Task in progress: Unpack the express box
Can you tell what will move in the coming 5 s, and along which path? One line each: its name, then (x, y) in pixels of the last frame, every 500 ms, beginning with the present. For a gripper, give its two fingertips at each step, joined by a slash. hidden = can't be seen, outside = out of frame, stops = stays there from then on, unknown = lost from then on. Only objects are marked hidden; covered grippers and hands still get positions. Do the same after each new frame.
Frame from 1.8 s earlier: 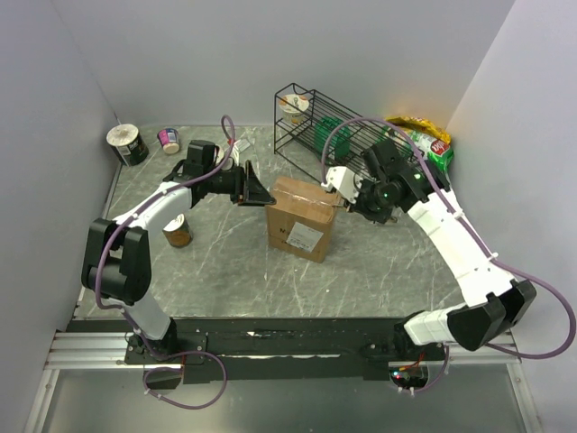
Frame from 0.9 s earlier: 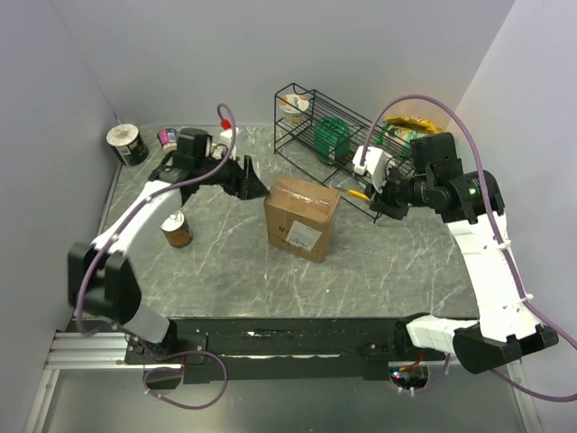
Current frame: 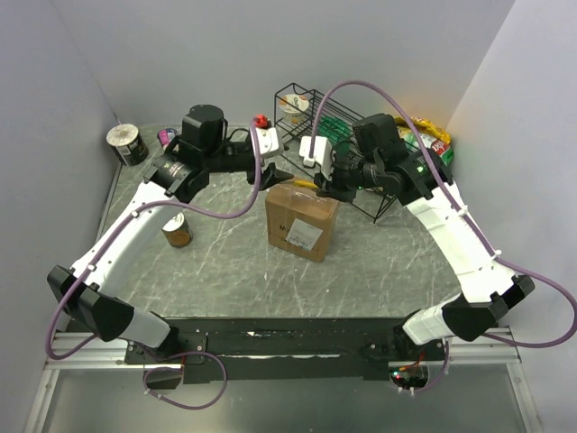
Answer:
yellow utility knife: (309, 185) (307, 183) (307, 186) (314, 188) (316, 174) (317, 168) (318, 168) (318, 167) (337, 163) (364, 166) (399, 182)
robot's left gripper: (289, 149)/(294, 175) (279, 159)/(284, 188) (298, 173)/(301, 194) (310, 189)/(310, 189) (290, 173)/(290, 173) (297, 173)/(297, 173) (301, 172)/(301, 172) (302, 172)/(302, 172) (302, 159)/(302, 172) (275, 177)/(283, 212) (286, 193)/(294, 225)
robot's right gripper: (317, 192)/(318, 188) (319, 191)/(320, 187) (315, 194)/(315, 189) (320, 195)/(320, 191) (338, 204)/(350, 177) (325, 180)/(333, 164) (322, 175)/(324, 164) (318, 175)/(319, 168) (318, 165)/(319, 164) (374, 171)/(376, 171) (403, 189)/(406, 189)

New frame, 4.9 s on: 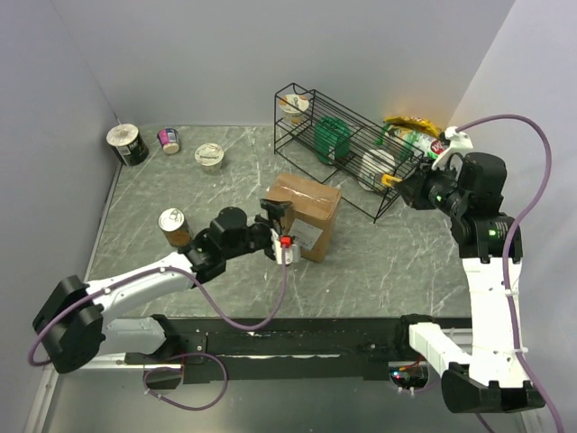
brown cardboard box: (304, 216) (304, 213) (305, 210) (305, 209) (305, 211) (305, 211) (301, 208) (297, 204) stops
yellow utility knife: (398, 182) (401, 182) (403, 181) (405, 180) (400, 176) (384, 177) (370, 175) (363, 166) (360, 150) (355, 146) (344, 161)
robot's left gripper: (290, 202)/(294, 234) (292, 239)/(292, 239) (320, 249)/(320, 249) (326, 247)/(327, 260) (318, 138)/(331, 175) (295, 156)/(310, 173) (287, 176)/(301, 185) (265, 182)/(281, 182) (263, 153)/(280, 158) (290, 170)/(306, 177) (298, 173)/(311, 183)
robot's right gripper: (398, 184)/(401, 184) (407, 192)/(410, 192) (408, 185)/(411, 185) (403, 183)/(405, 183) (406, 173)/(409, 173) (381, 177)/(383, 178) (372, 176)/(374, 177) (359, 164)/(362, 164) (363, 149)/(366, 148) (358, 144)/(360, 143) (345, 160)/(347, 160)

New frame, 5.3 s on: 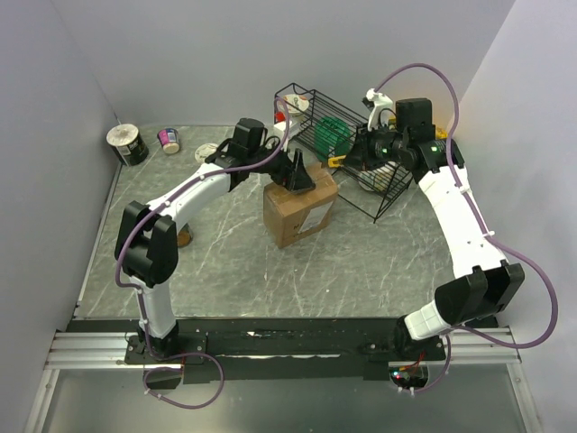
yellow utility knife: (344, 161) (345, 159) (345, 155) (343, 157) (341, 162) (344, 167) (346, 172) (352, 178) (359, 185) (356, 175) (347, 154)
robot's right gripper: (345, 161)/(348, 160) (346, 156)/(349, 155) (345, 155)/(347, 155) (342, 158)/(345, 157) (340, 162)/(342, 161) (344, 172)/(347, 171) (348, 178)/(350, 176) (353, 183)/(355, 182) (358, 190)/(360, 188) (377, 172)/(380, 171) (349, 157)/(351, 156)

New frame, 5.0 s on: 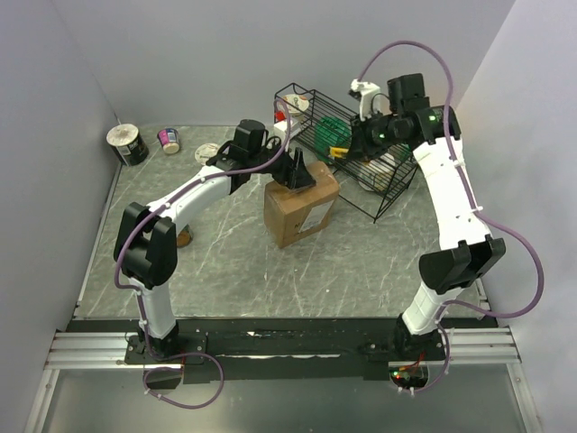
brown cardboard box: (301, 204) (301, 204) (301, 204) (301, 204) (301, 203) (300, 201) (300, 199) (299, 198) (296, 195) (290, 188) (277, 178)
yellow utility knife: (347, 153) (344, 162) (345, 166) (347, 169) (351, 175) (356, 186) (364, 199) (369, 206) (355, 209) (332, 193) (316, 178)
robot's left gripper: (302, 173)/(315, 183) (302, 173)/(315, 183) (302, 173)/(315, 182) (303, 173)/(316, 183) (302, 173)/(315, 182) (300, 171)/(314, 181) (299, 169)/(313, 179) (299, 155)/(316, 168) (229, 156)/(241, 159) (241, 187)/(250, 193) (259, 199)/(267, 210)
robot's right gripper: (349, 157)/(351, 156) (345, 164)/(347, 163) (344, 169)/(346, 167) (349, 174)/(351, 172) (354, 180)/(356, 178) (358, 192)/(360, 190) (365, 205)/(367, 204) (371, 213)/(373, 211) (355, 211)/(357, 209) (333, 196)/(335, 194) (316, 180)/(318, 178)

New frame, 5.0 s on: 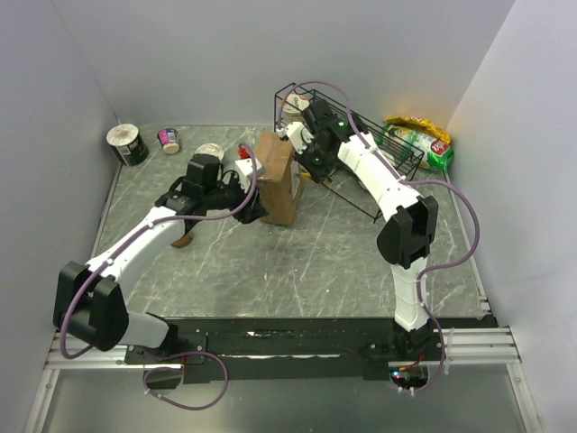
brown cardboard box: (277, 178) (276, 177) (281, 185) (284, 186) (285, 185) (284, 187) (282, 190) (275, 193) (253, 198) (253, 202) (252, 203)
yellow utility knife: (316, 178) (320, 177) (306, 159) (295, 145) (307, 148) (318, 172) (326, 189) (315, 178) (298, 190) (313, 178) (322, 174)
robot's left gripper: (260, 200)/(268, 211) (229, 158)/(230, 159) (266, 189)/(268, 190) (274, 199)/(281, 210) (220, 129)/(239, 135) (222, 146)/(237, 148) (239, 173)/(253, 176) (228, 189)/(245, 195) (197, 182)/(220, 188) (192, 152)/(215, 166) (281, 145)/(287, 169)
robot's right gripper: (316, 181)/(318, 178) (322, 180)/(324, 178) (310, 165)/(312, 163) (283, 159)/(284, 157) (335, 137)/(338, 135) (343, 210)/(346, 209) (325, 191)/(327, 189) (313, 180)/(316, 179) (294, 193)/(296, 191) (329, 178)/(332, 177) (326, 180)/(327, 177)

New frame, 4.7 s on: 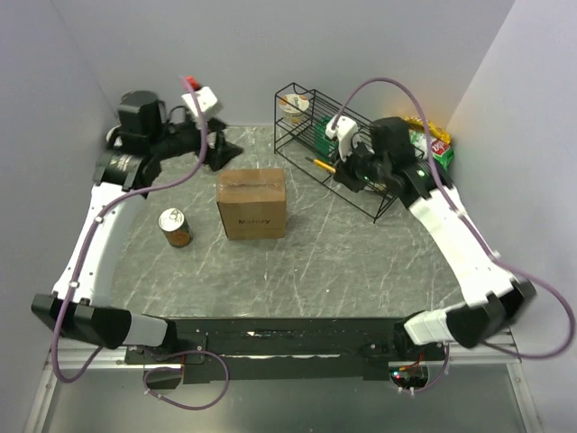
brown cardboard box: (252, 203) (252, 203) (252, 203) (252, 203) (252, 203) (252, 203) (252, 203) (252, 203) (252, 203) (253, 203) (269, 203)
yellow utility knife: (327, 168) (316, 179) (312, 188) (319, 193) (324, 172) (327, 166) (324, 168) (320, 169) (346, 165) (343, 161) (354, 149)
robot's left gripper: (227, 126)/(243, 149) (294, 162)/(297, 184) (301, 179)/(303, 193) (303, 194)/(303, 194) (302, 180)/(302, 180) (308, 179)/(308, 180) (310, 181)/(310, 181) (310, 185)/(310, 185) (210, 134)/(230, 146) (193, 196)/(212, 198) (221, 207)/(237, 212)
robot's right gripper: (335, 176)/(337, 174) (321, 186)/(322, 183) (317, 191)/(318, 188) (319, 197)/(320, 193) (335, 190)/(344, 166) (328, 181)/(334, 160) (318, 182)/(321, 166) (316, 176)/(316, 175) (343, 162)/(346, 160) (339, 157)/(342, 155) (354, 145)/(358, 144)

